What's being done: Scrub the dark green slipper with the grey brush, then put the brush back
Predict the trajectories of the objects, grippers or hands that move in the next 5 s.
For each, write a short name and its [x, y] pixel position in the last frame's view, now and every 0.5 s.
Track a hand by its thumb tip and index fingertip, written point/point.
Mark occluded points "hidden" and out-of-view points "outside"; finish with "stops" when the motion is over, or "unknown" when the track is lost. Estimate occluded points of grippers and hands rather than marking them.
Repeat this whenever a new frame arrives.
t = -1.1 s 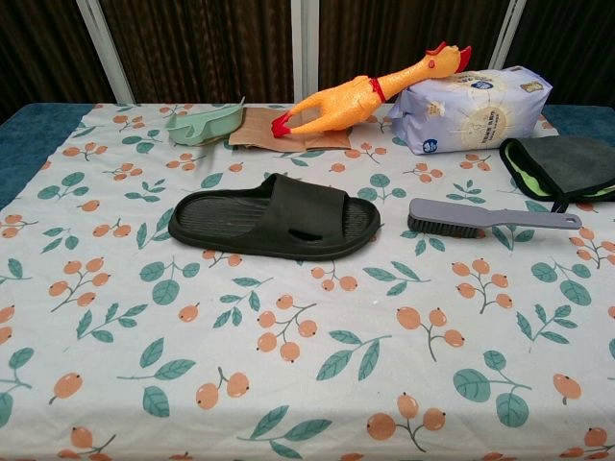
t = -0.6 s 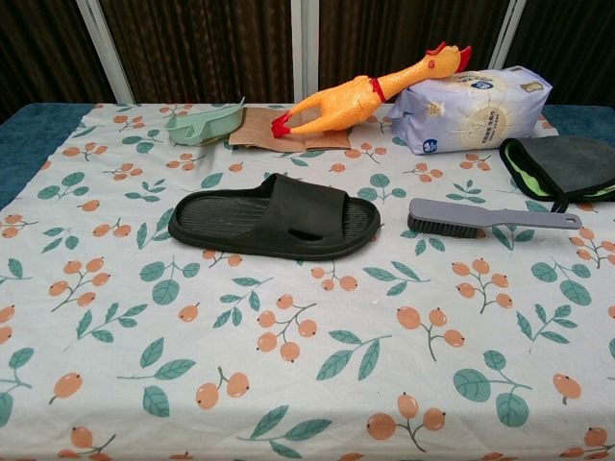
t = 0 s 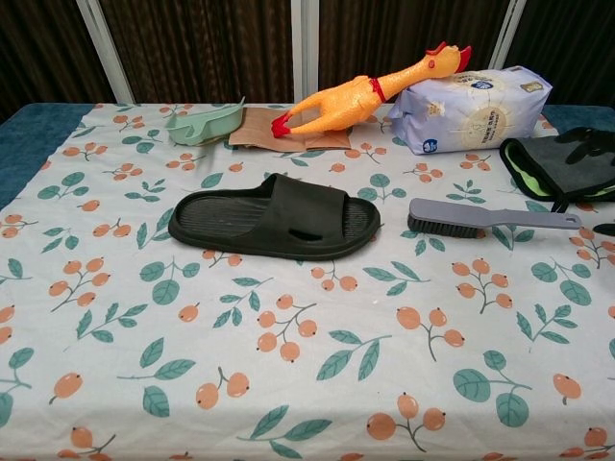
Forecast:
grey brush: [486, 218] [486, 218] [485, 218] [486, 220] [488, 222] [492, 214] [488, 159] [469, 82] [427, 121] [396, 146] [353, 190]
left robot hand: outside outside outside outside outside outside outside [89, 195]/[148, 94] [215, 240]/[259, 155] [231, 250]/[273, 178] [238, 254]/[275, 190]
right robot hand: [595, 229]/[556, 140] [532, 233]/[498, 171] [516, 234]/[489, 194] [518, 244]/[502, 211] [517, 256]/[504, 216] [506, 247]/[509, 221] [511, 187]/[505, 169] [500, 111]/[493, 93] [461, 142]/[456, 125] [429, 163]/[421, 147] [386, 200]/[376, 186]

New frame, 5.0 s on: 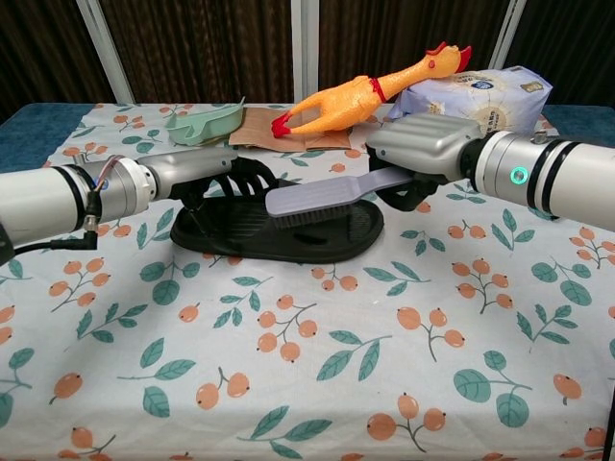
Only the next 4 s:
grey brush: [353, 190] [371, 185] [374, 180] [364, 194] [351, 196] [421, 175] [485, 158] [478, 206] [475, 210]
left robot hand: [238, 254]/[275, 190] [238, 253]/[274, 189] [238, 253]/[274, 188] [235, 252]/[272, 188] [234, 251]/[271, 187] [234, 245]/[273, 177] [228, 215]/[268, 126] [170, 162]/[205, 63] outside
right robot hand: [386, 200]/[376, 186] [405, 199]/[395, 183] [407, 195]/[397, 179] [399, 207]/[387, 192] [384, 208]/[372, 194] [454, 190]/[442, 174] [520, 179]/[511, 164] [509, 221]/[503, 205] outside

